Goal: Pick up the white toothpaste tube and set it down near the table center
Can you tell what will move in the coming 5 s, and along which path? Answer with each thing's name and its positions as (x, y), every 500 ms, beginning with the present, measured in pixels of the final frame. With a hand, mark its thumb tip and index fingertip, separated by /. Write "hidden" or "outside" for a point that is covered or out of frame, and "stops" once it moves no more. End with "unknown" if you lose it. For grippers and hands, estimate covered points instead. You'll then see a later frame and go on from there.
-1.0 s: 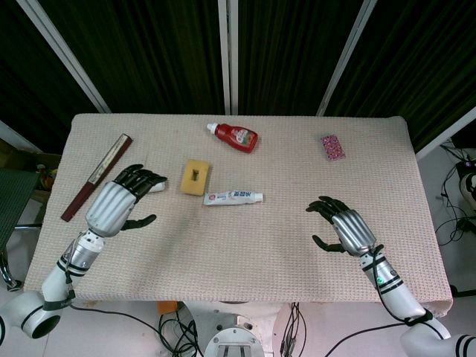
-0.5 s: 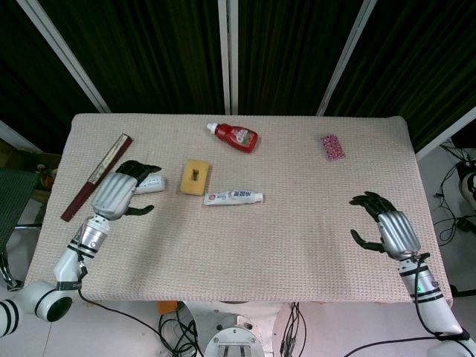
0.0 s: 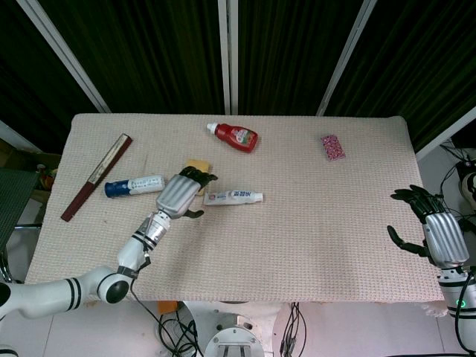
white toothpaste tube: (234, 198) (234, 198) (234, 198) (233, 199) (231, 201) (227, 208) (228, 225) (235, 245) (239, 247) (242, 246) (243, 248)
left robot hand: (203, 212)/(217, 178) (226, 209)/(237, 182) (238, 206)/(243, 183) (243, 204)/(244, 184) (241, 204)/(242, 188) (235, 206)/(237, 196) (238, 221)/(239, 210) (246, 242)/(247, 230) (250, 244)/(251, 231) (253, 243)/(254, 231) (253, 245)/(255, 232)
right robot hand: (388, 227)/(391, 196) (384, 228)/(386, 198) (385, 230)/(387, 200) (388, 230)/(389, 202) (389, 231)/(390, 202) (385, 232)/(387, 202) (353, 230)/(349, 200) (306, 232)/(299, 211) (280, 242)/(273, 227) (277, 242)/(271, 227) (276, 242)/(272, 229)

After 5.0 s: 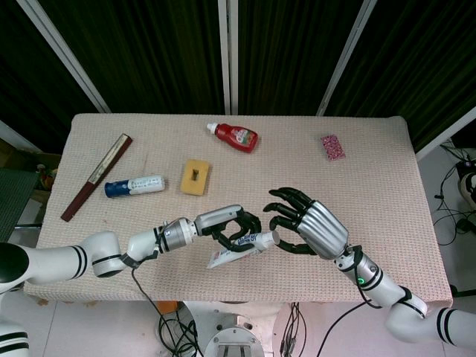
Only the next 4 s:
white toothpaste tube: (243, 248) (239, 249) (237, 248) (239, 251) (231, 244) (230, 229) (237, 216) stops
left robot hand: (253, 245)/(255, 232) (250, 246)/(251, 234) (250, 246)/(251, 234) (254, 247)/(254, 234) (244, 240)/(244, 228) (231, 227)/(232, 216) (209, 210)/(211, 197) (138, 198)/(132, 177) (65, 213)/(55, 186)
right robot hand: (276, 242)/(272, 229) (278, 237)/(283, 234) (274, 236)/(280, 234) (263, 238)/(268, 235) (291, 228)/(297, 226) (334, 220)/(341, 220) (357, 218)/(364, 219) (389, 220)/(397, 222) (408, 228)/(415, 230)

